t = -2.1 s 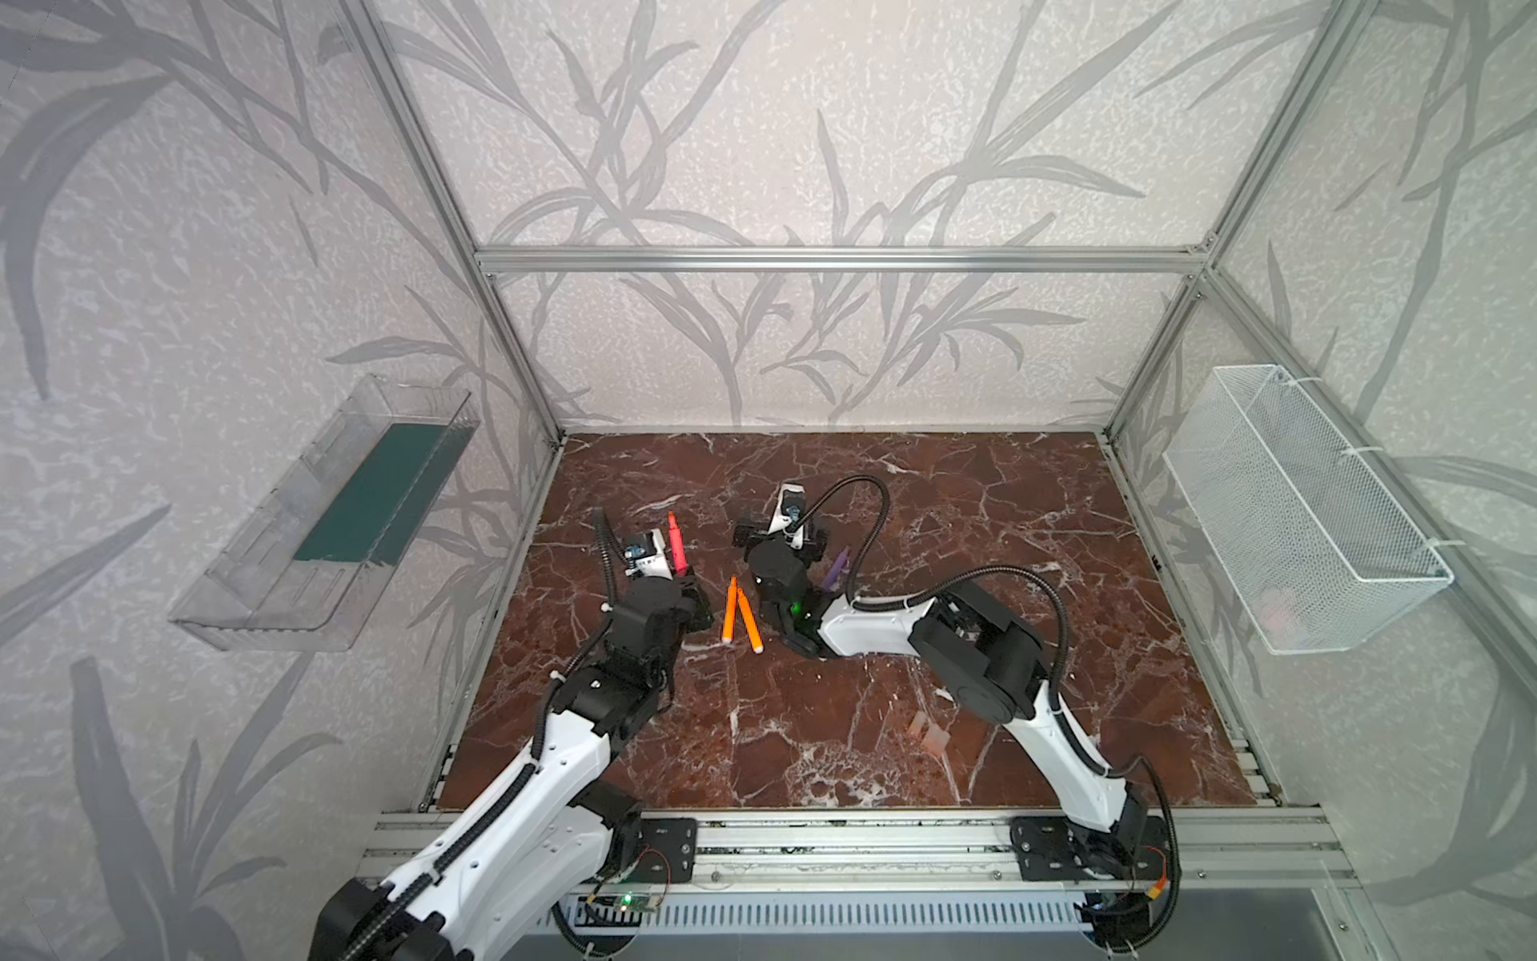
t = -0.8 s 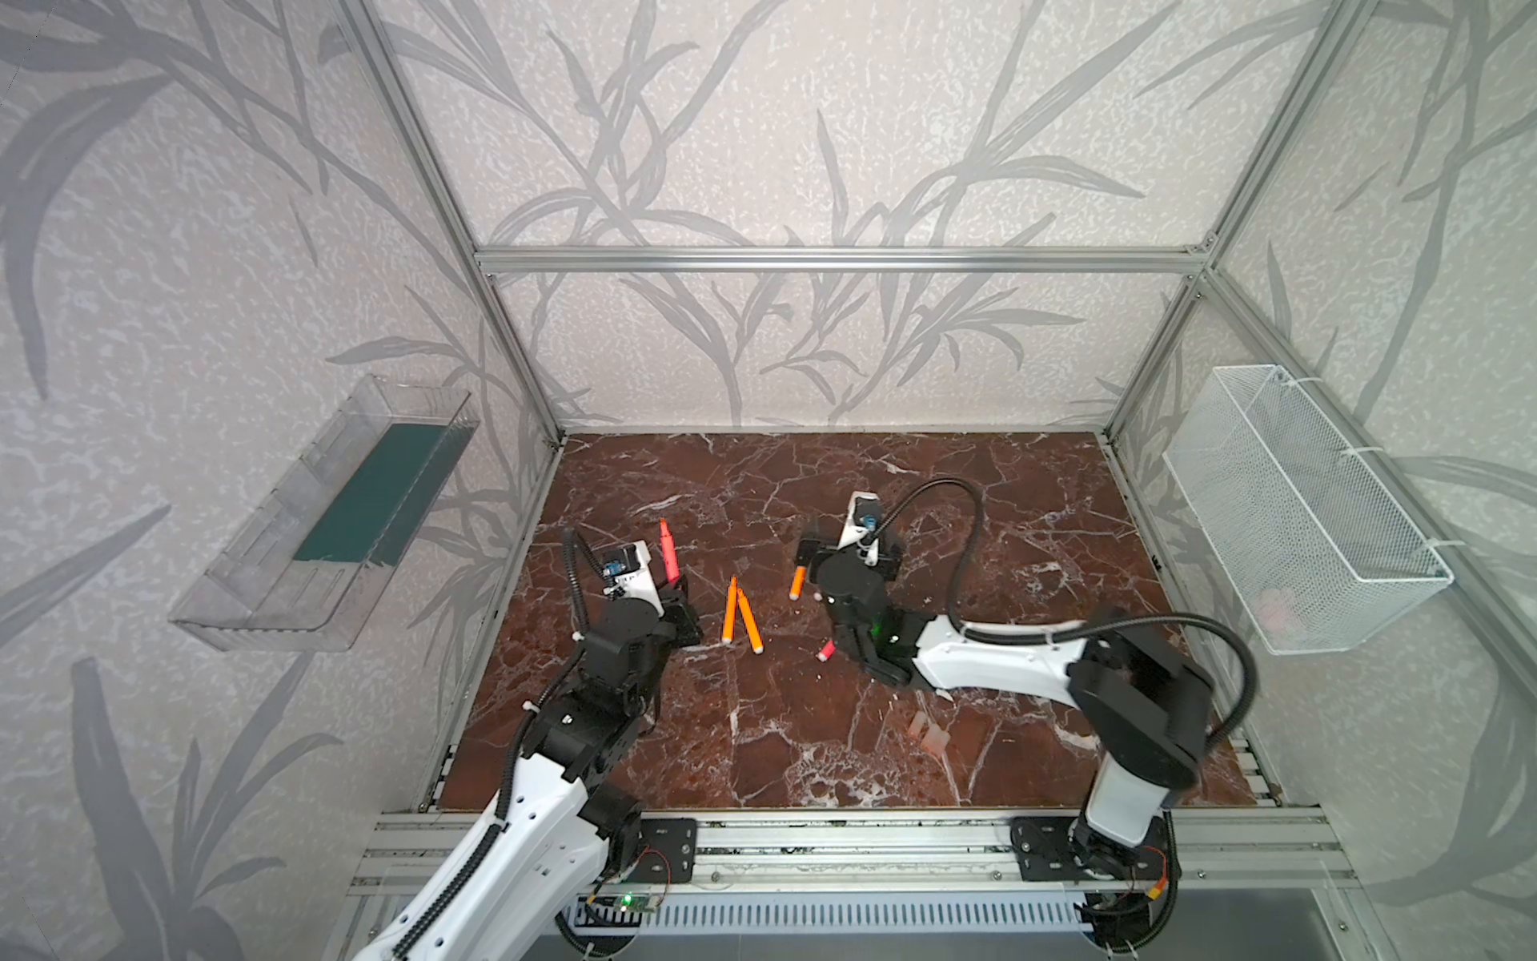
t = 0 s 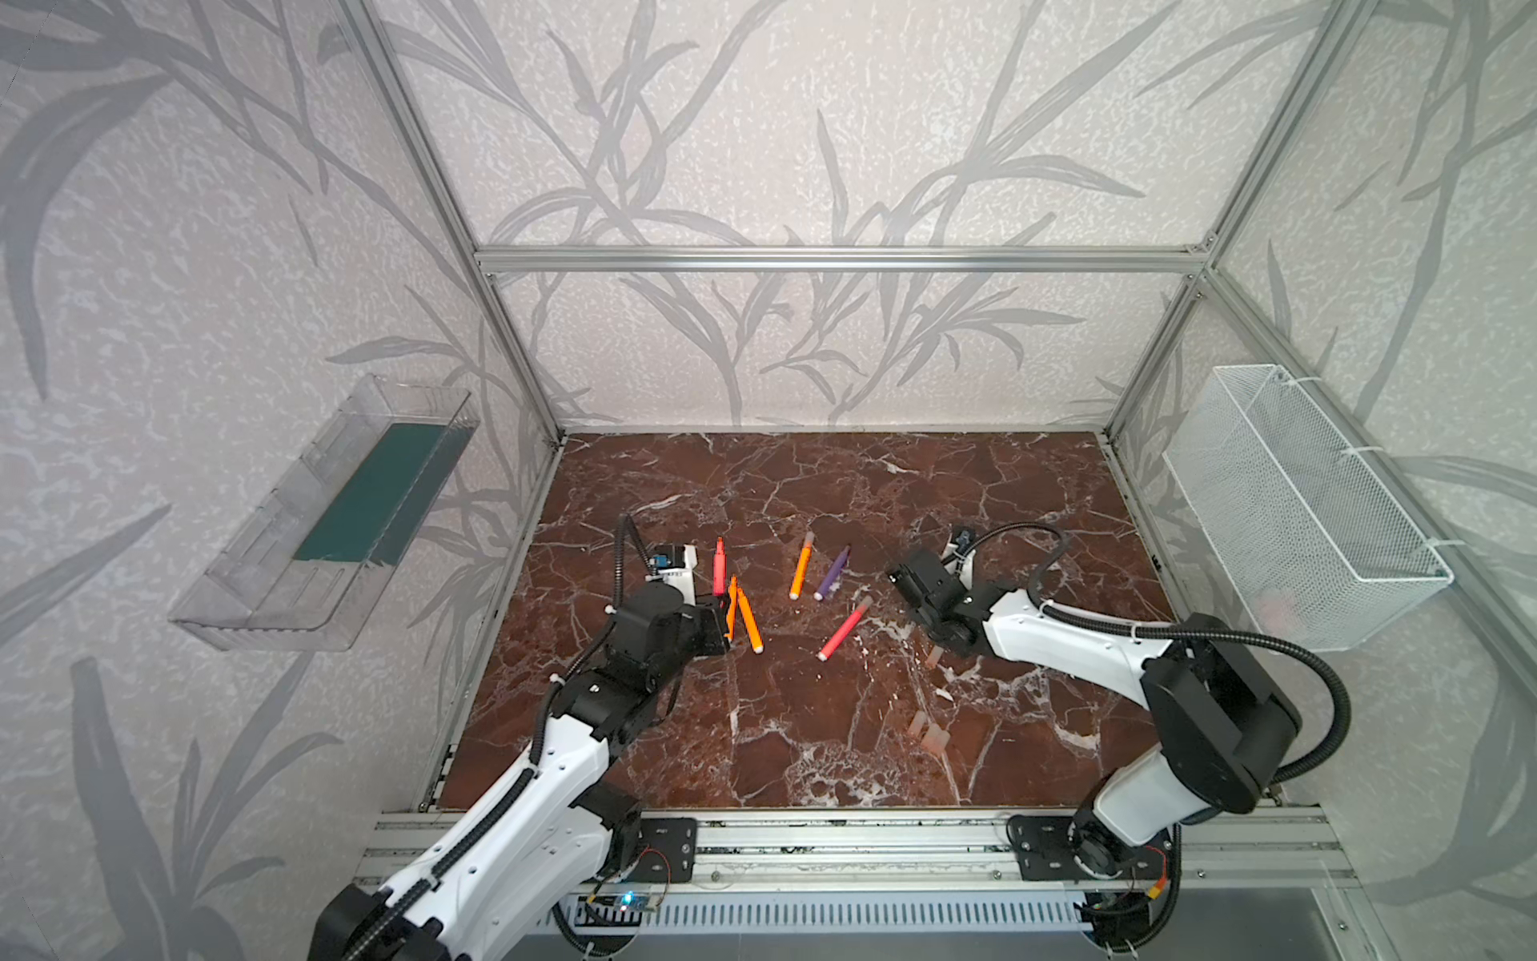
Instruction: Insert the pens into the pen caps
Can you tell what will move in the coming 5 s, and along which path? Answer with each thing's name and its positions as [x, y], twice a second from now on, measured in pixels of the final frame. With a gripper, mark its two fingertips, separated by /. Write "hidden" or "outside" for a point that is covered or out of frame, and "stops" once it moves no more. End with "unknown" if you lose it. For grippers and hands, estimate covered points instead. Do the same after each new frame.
pink pen: [718, 569] [738, 568] [752, 567] [757, 567] [757, 560] [757, 565] [758, 565] [768, 568] [824, 596] [881, 617] [900, 618]
translucent pen cap: [932, 656] hidden hidden hidden hidden hidden hidden hidden hidden [941, 593] [944, 587]
robot's left gripper: [722, 597]/[727, 597] [740, 597]/[745, 596] [756, 593]/[761, 593] [759, 593]/[764, 593] [757, 588]/[763, 589] [758, 590]/[764, 591] [760, 591]/[766, 592] [763, 592]/[769, 593] [817, 622]/[822, 624] [875, 645]/[878, 649] [893, 645]/[897, 649]
robot's right gripper: [928, 586]/[958, 594] [938, 634]/[968, 643] [934, 644]/[962, 653] [920, 654]/[949, 662] [908, 650]/[936, 658] [917, 655]/[940, 660] [919, 652]/[938, 656] [928, 653]/[935, 654] [946, 626]/[953, 628] [951, 573]/[956, 576] [951, 564]/[954, 566]

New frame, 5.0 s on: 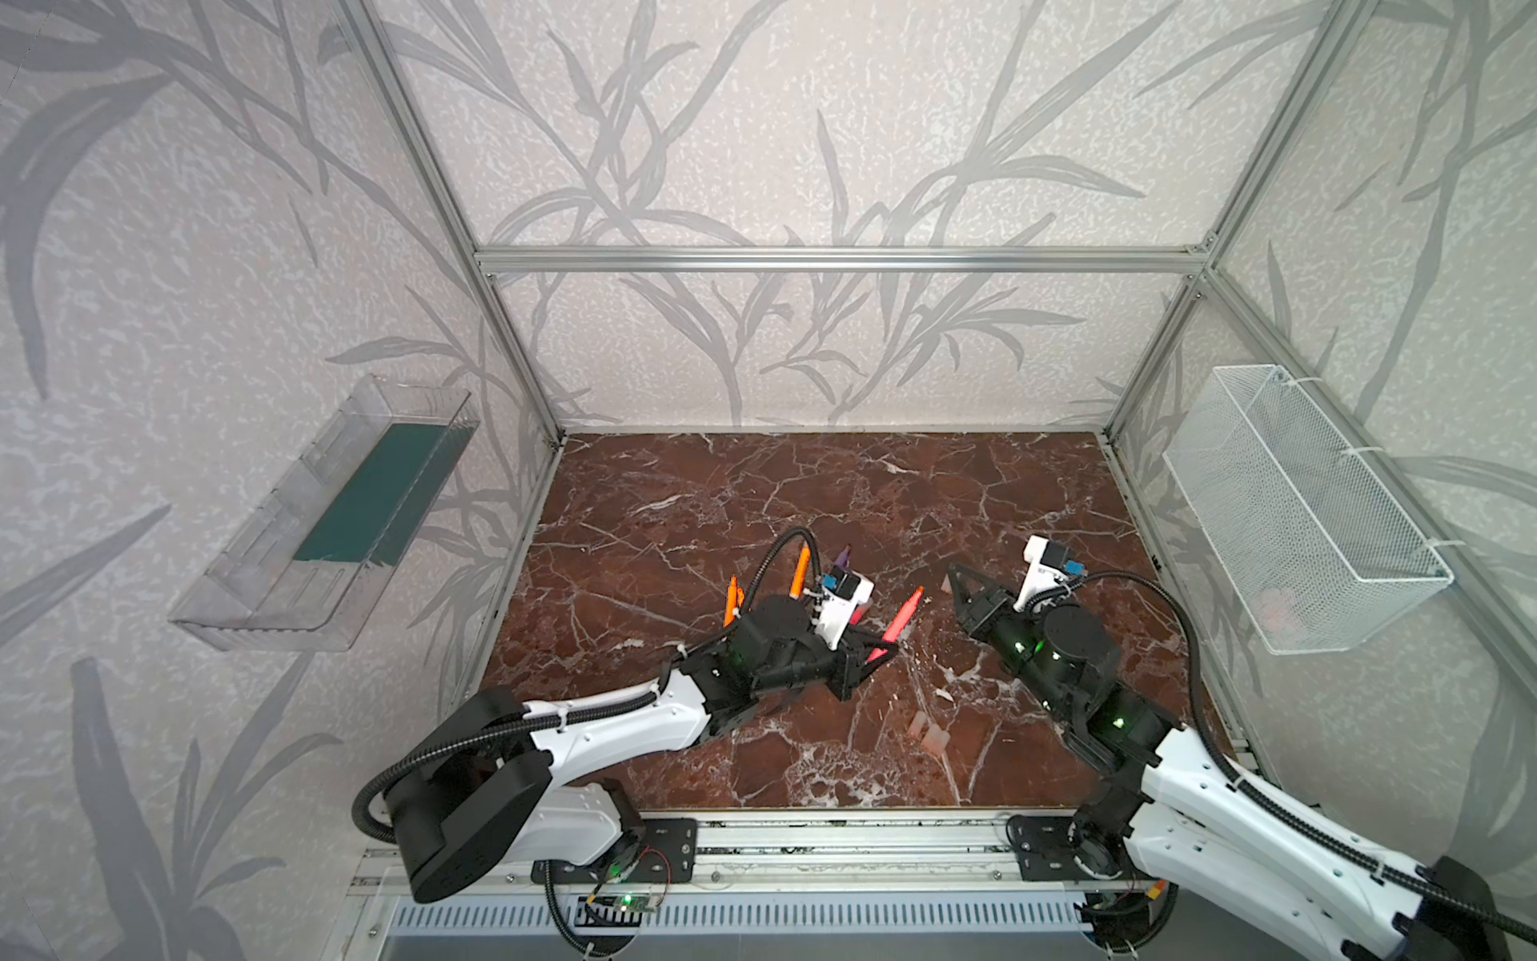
translucent pen cap: [944, 586] [941, 589] [937, 586] [928, 590] [924, 591] [929, 581] [929, 582] [927, 586] [928, 579] [927, 572] [925, 562]
robot's right gripper: [951, 565]/[955, 567] [947, 570]/[950, 572] [944, 567]/[947, 568] [927, 563]/[930, 565] [923, 566]/[927, 567] [932, 560]/[936, 561] [936, 558]/[940, 560] [931, 567]/[934, 569] [932, 568]/[935, 569] [928, 563]/[931, 564] [919, 577]/[932, 580]

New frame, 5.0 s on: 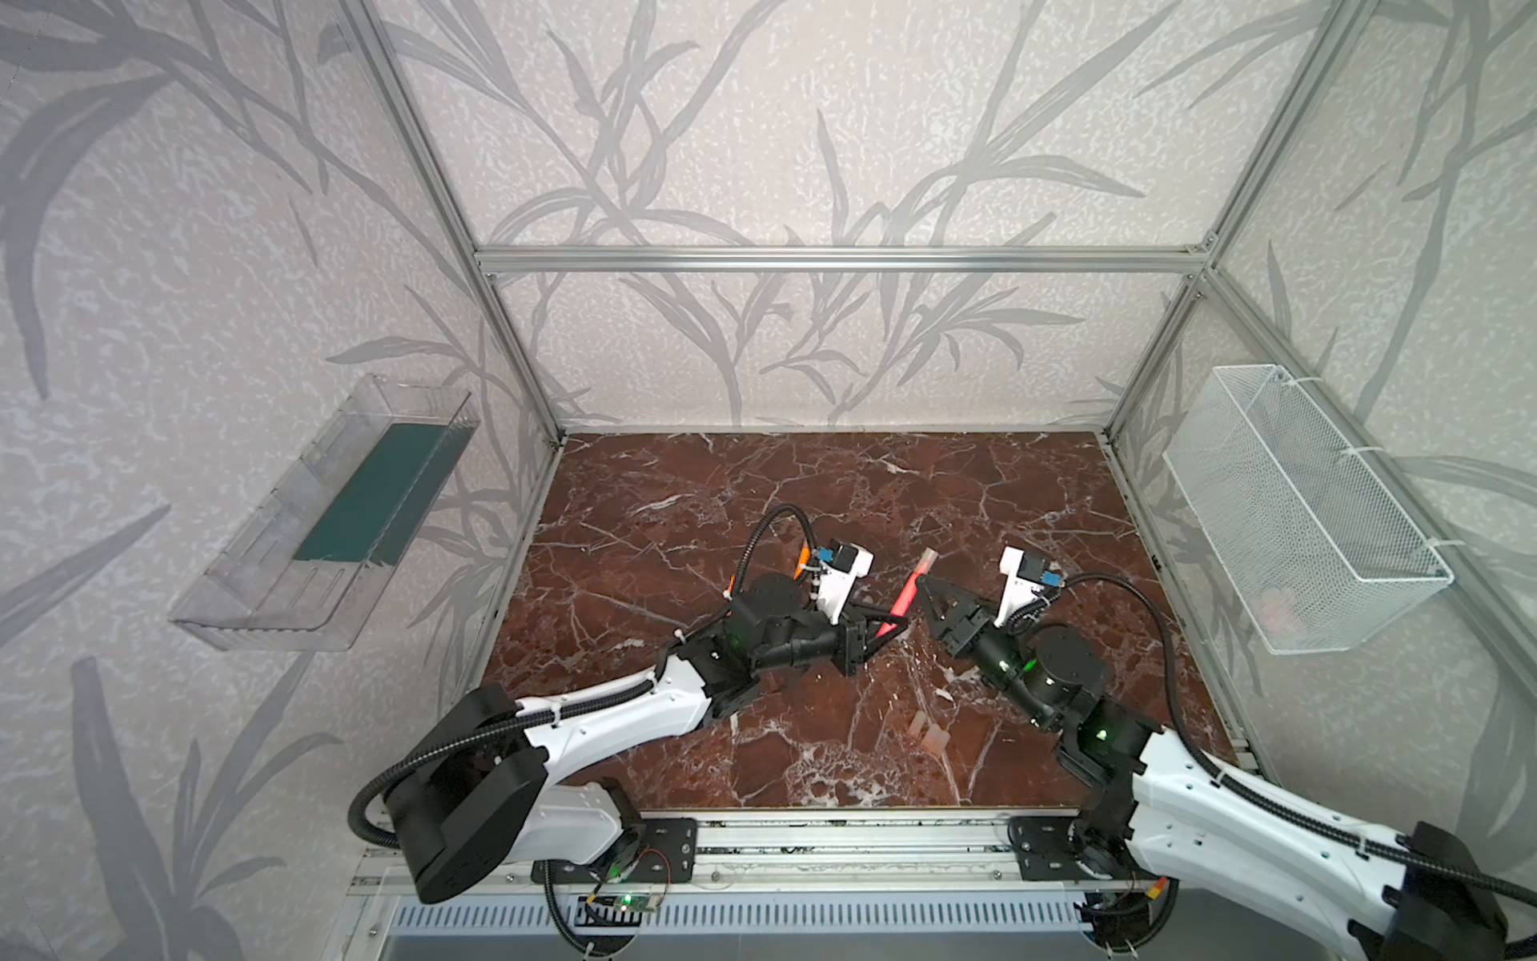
pink pen: [905, 596] [901, 601] [901, 611] [901, 622] [901, 617] [901, 615] [895, 616] [884, 616] [872, 614] [857, 615] [821, 519]
translucent pen cap: [925, 562] [920, 574] [923, 585] [927, 596] [922, 594] [920, 593] [914, 596] [902, 597] [889, 595] [874, 596] [829, 490]
robot's left gripper: [902, 620]/[906, 623] [887, 626]/[891, 631] [889, 635]/[893, 640] [892, 640]/[896, 645] [890, 633]/[894, 638] [888, 622]/[892, 627] [884, 626]/[888, 631] [867, 620]/[871, 625] [861, 623]/[865, 629] [849, 615]/[854, 621] [823, 539]/[829, 543]
robot's right gripper: [919, 577]/[932, 580] [936, 580]/[960, 584] [910, 577]/[930, 581] [912, 577]/[923, 580] [911, 575]/[916, 576] [911, 572]/[915, 572] [911, 583]/[915, 584] [888, 584]/[893, 585] [890, 591]/[894, 591] [869, 582]/[874, 583] [865, 621]/[897, 622]

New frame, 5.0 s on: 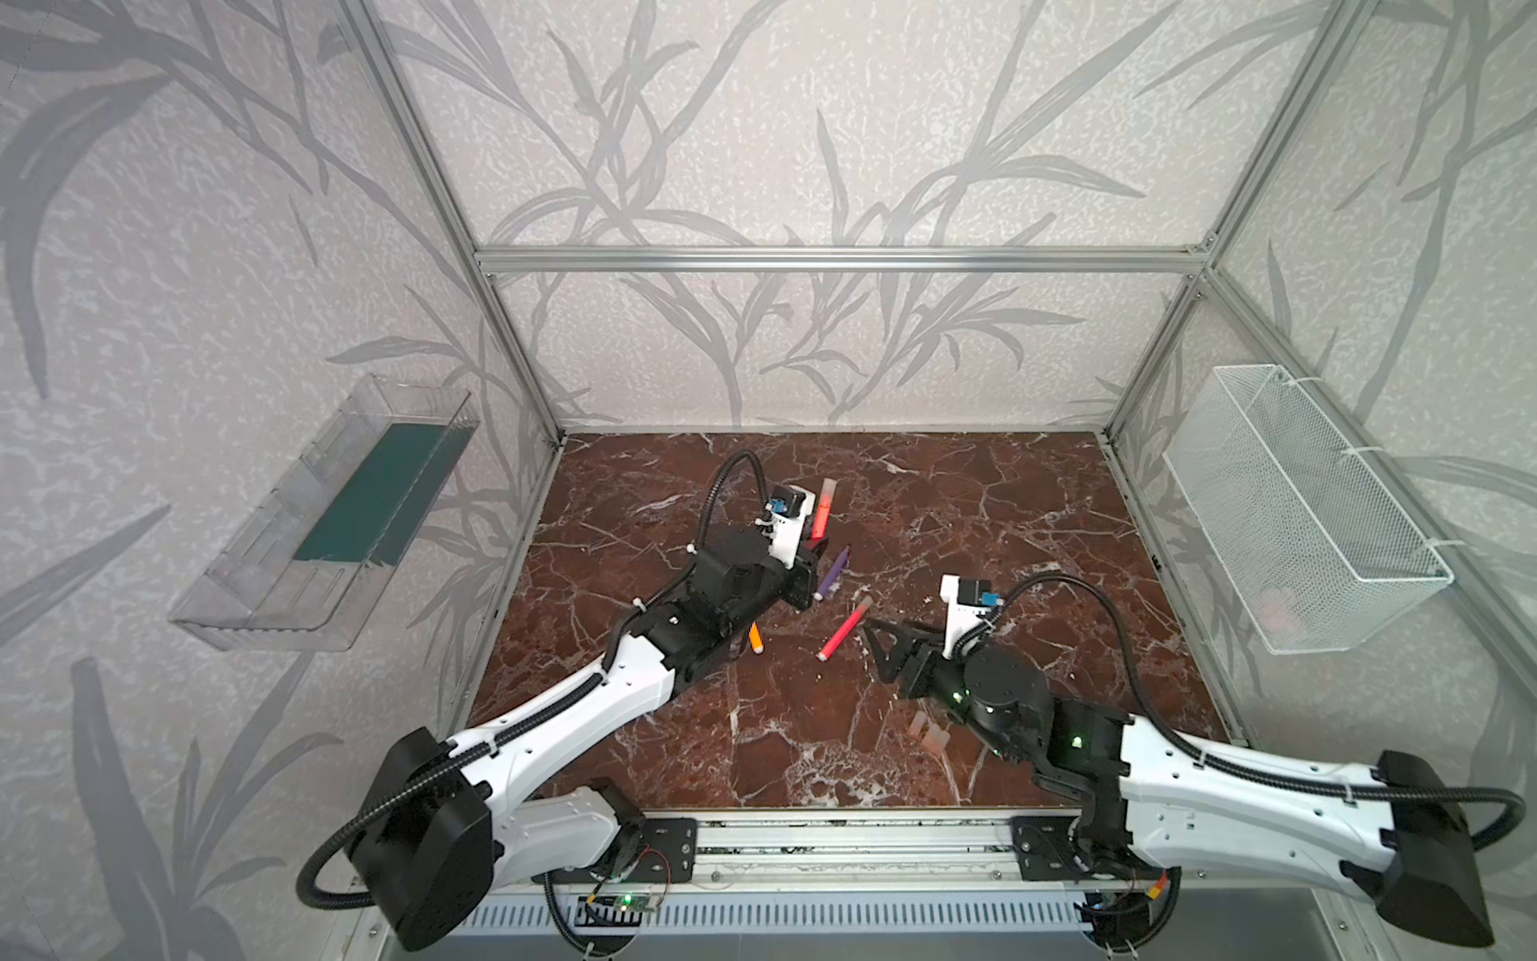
pink pen: [821, 519] [725, 553] hidden hidden [778, 569] [778, 569] [780, 572] hidden hidden hidden hidden
translucent pen cap: [829, 490] [723, 533] hidden hidden hidden hidden hidden hidden hidden hidden hidden
robot's left gripper: [823, 539]/[829, 543] [732, 583]/[738, 582] [691, 612]/[697, 610] [732, 553]/[738, 551] [771, 569]/[777, 568] [775, 575]/[782, 575] [770, 567]/[789, 565] [829, 560]/[848, 564] [824, 574]/[845, 579] [827, 582]/[840, 585] [832, 583]/[838, 585]
robot's right gripper: [865, 621]/[897, 622] [955, 604]/[1007, 612] [1019, 602]/[1082, 627] [1035, 604]/[1100, 631] stops

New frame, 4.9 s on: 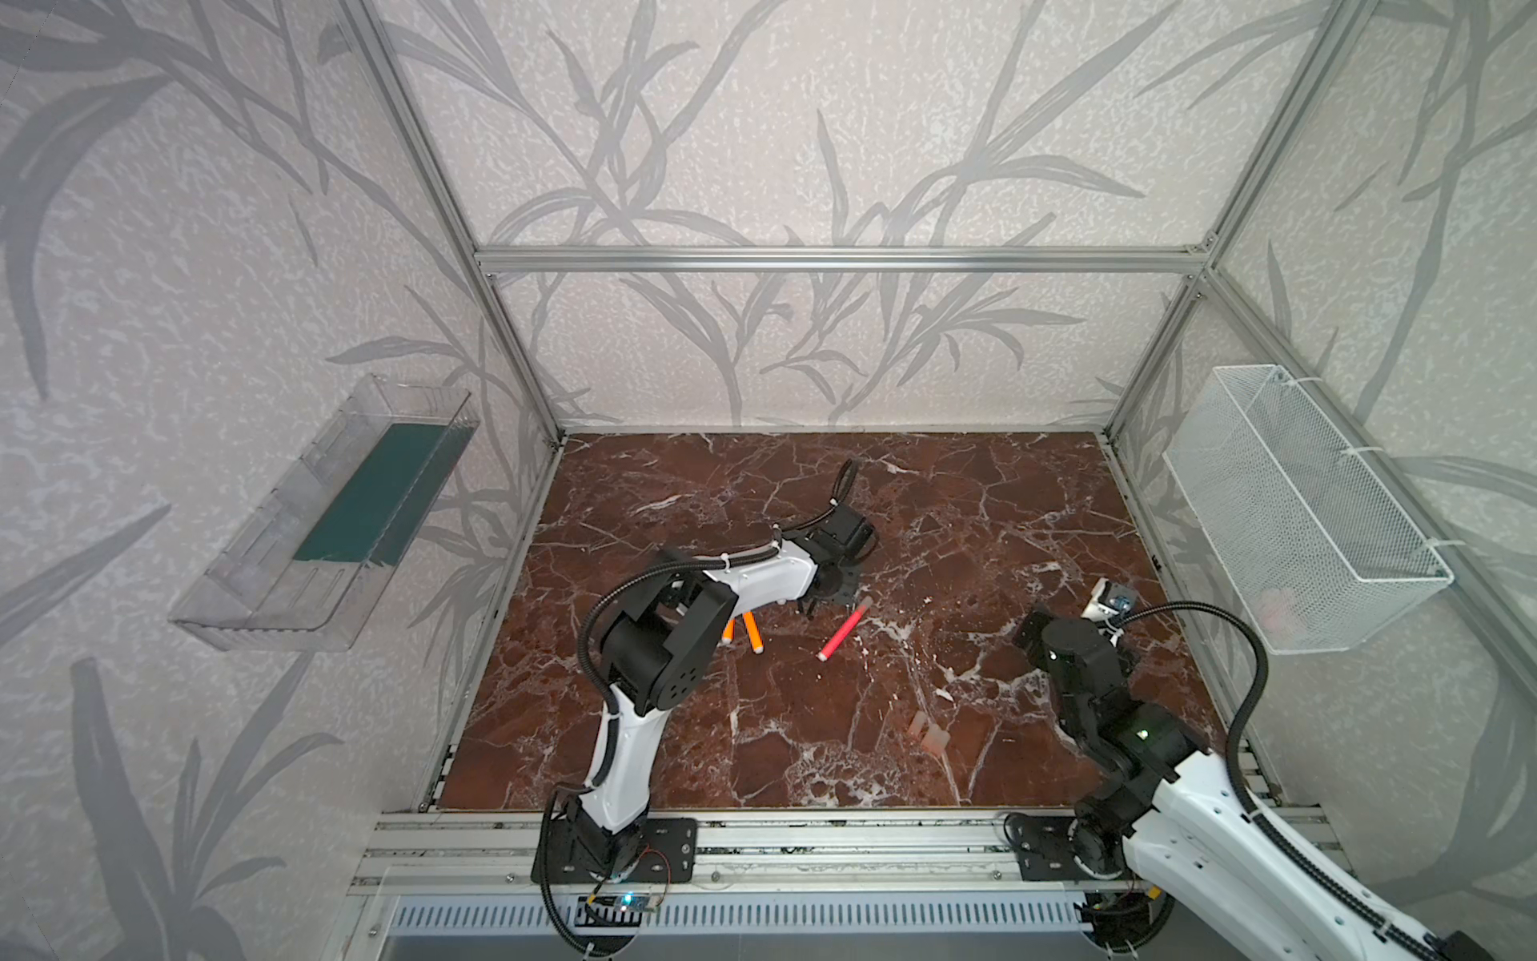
purple pen: hidden hidden [897, 596] [911, 610] [913, 611] [914, 614] [911, 609] [861, 588] [795, 573] [784, 580] [775, 586]
robot's left gripper: [831, 583]/[837, 584] [850, 569]/[856, 571] [888, 613]/[893, 617] [907, 621]/[911, 626] [902, 611]/[920, 628] [913, 621]/[919, 627] [915, 619]/[921, 625] [861, 594]/[868, 598] [781, 581]/[789, 582] [787, 598]/[794, 600] [777, 605]/[784, 606]
robot's right gripper: [1037, 602]/[1099, 630] [968, 593]/[1009, 605] [917, 589]/[942, 591] [914, 586]/[927, 590] [914, 584]/[918, 586] [908, 590]/[911, 591] [910, 594]/[914, 595] [907, 602]/[935, 606] [946, 652]/[972, 661] [948, 705]/[963, 708] [939, 738]/[955, 739]

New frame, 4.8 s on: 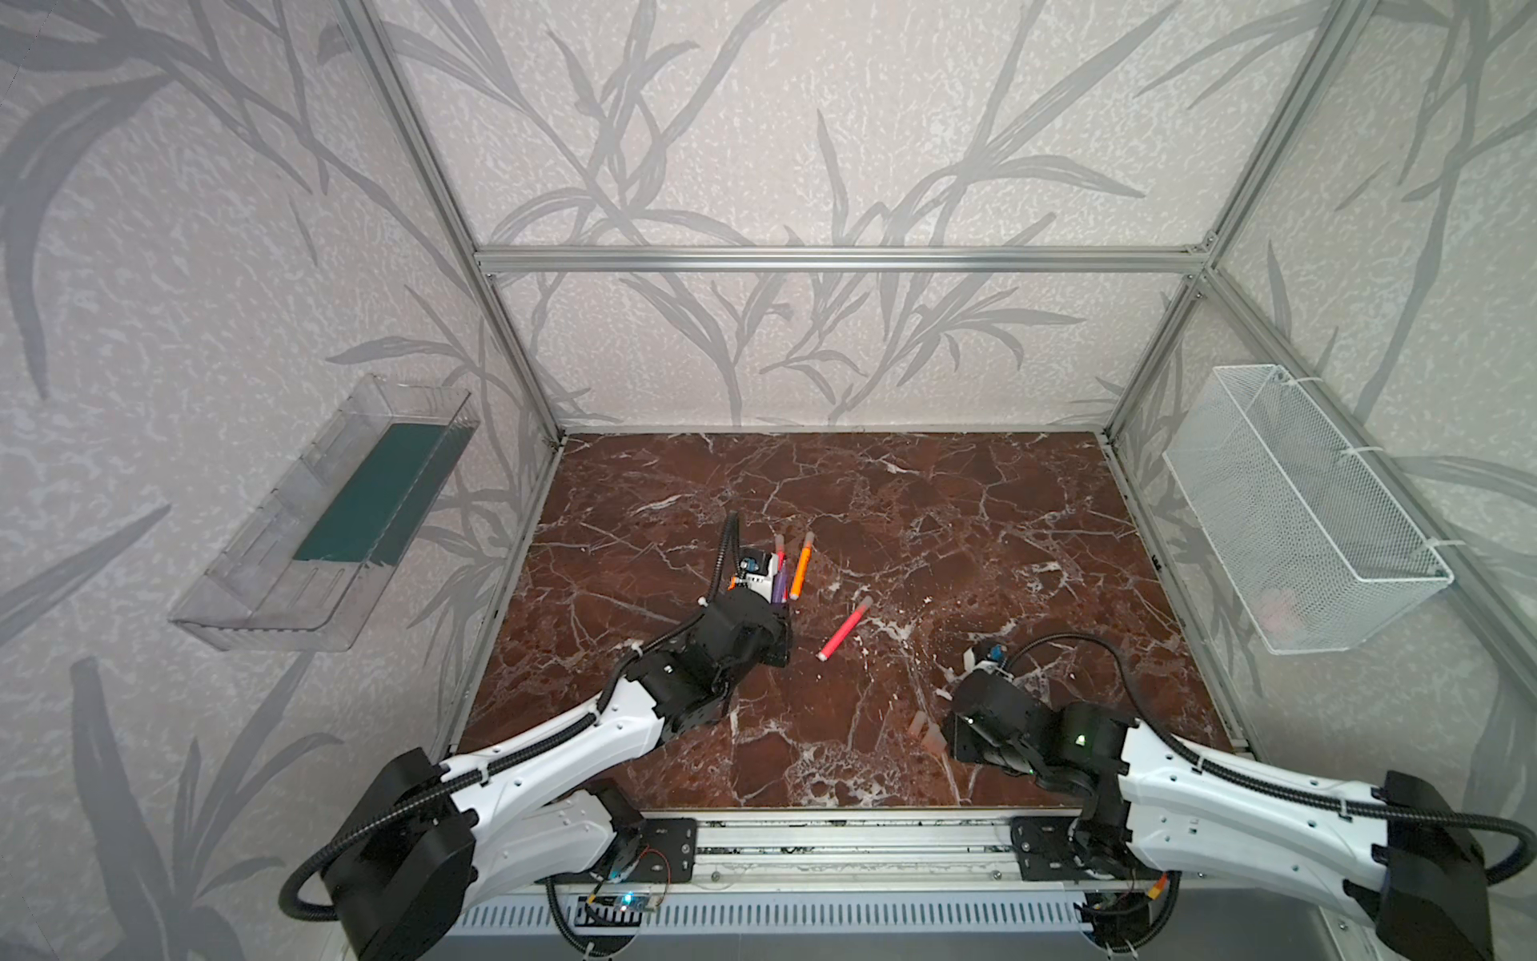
purple pen: [780, 586] [768, 586] [739, 591] [731, 591] [732, 593] [735, 593] [780, 612] [824, 623] [866, 631] [887, 633] [888, 632]
translucent pen cap: [917, 726] [917, 726] hidden hidden hidden hidden hidden hidden [922, 605] [918, 604] [911, 601]
robot's left gripper: [782, 605]/[789, 606] [772, 604]/[778, 605] [744, 606]/[751, 607] [736, 604]/[744, 604] [737, 605]/[745, 606] [740, 607]/[747, 608] [777, 622]/[784, 624] [840, 649]/[846, 653] [882, 647]/[888, 652] stops
robot's right gripper: [941, 726]/[957, 728] [937, 743]/[953, 744] [933, 736]/[947, 736] [936, 732]/[947, 732] [939, 744]/[958, 744] [944, 743]/[959, 743] [957, 724]/[965, 725] [986, 629]/[994, 631] [938, 590]/[943, 591] [918, 582]/[921, 583] [913, 581]/[916, 582]

